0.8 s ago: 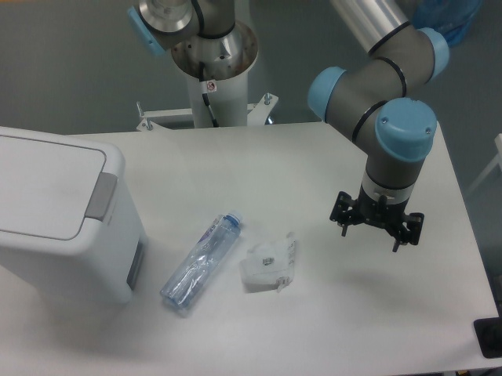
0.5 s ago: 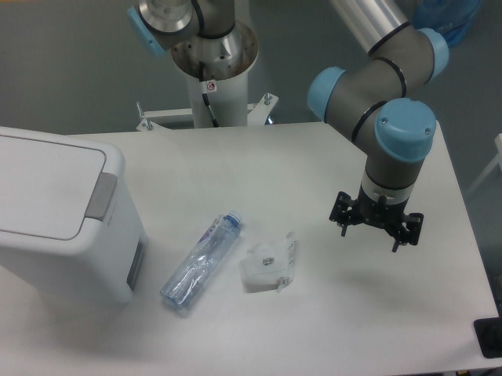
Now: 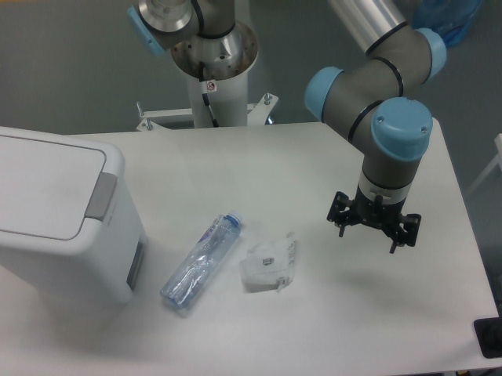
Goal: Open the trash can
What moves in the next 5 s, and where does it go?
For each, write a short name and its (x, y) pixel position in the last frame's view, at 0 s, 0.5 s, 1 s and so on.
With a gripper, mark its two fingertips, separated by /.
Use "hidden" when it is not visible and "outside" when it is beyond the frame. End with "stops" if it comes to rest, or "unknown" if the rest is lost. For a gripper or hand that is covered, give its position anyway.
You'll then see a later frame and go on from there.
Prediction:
gripper: (390, 248)/(343, 233) (377, 253)/(328, 241) (341, 253)/(286, 251) (289, 261)/(227, 256) (195, 237)/(132, 223) (186, 218)/(124, 206) (172, 216)/(109, 203) (164, 220)/(104, 207) (162, 216)/(103, 203) (162, 212)/(104, 199) (165, 213)/(107, 201)

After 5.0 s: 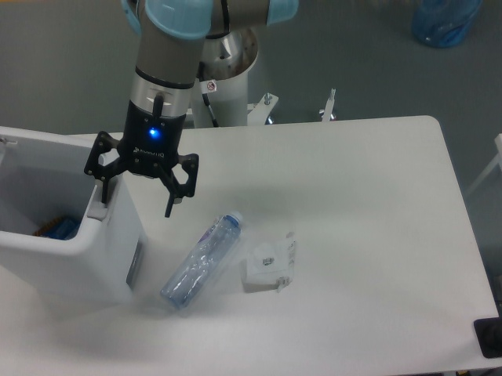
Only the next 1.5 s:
gripper: (165, 213)/(107, 201) (164, 209)/(105, 196) (221, 223)/(164, 217) (306, 258)/(258, 245)

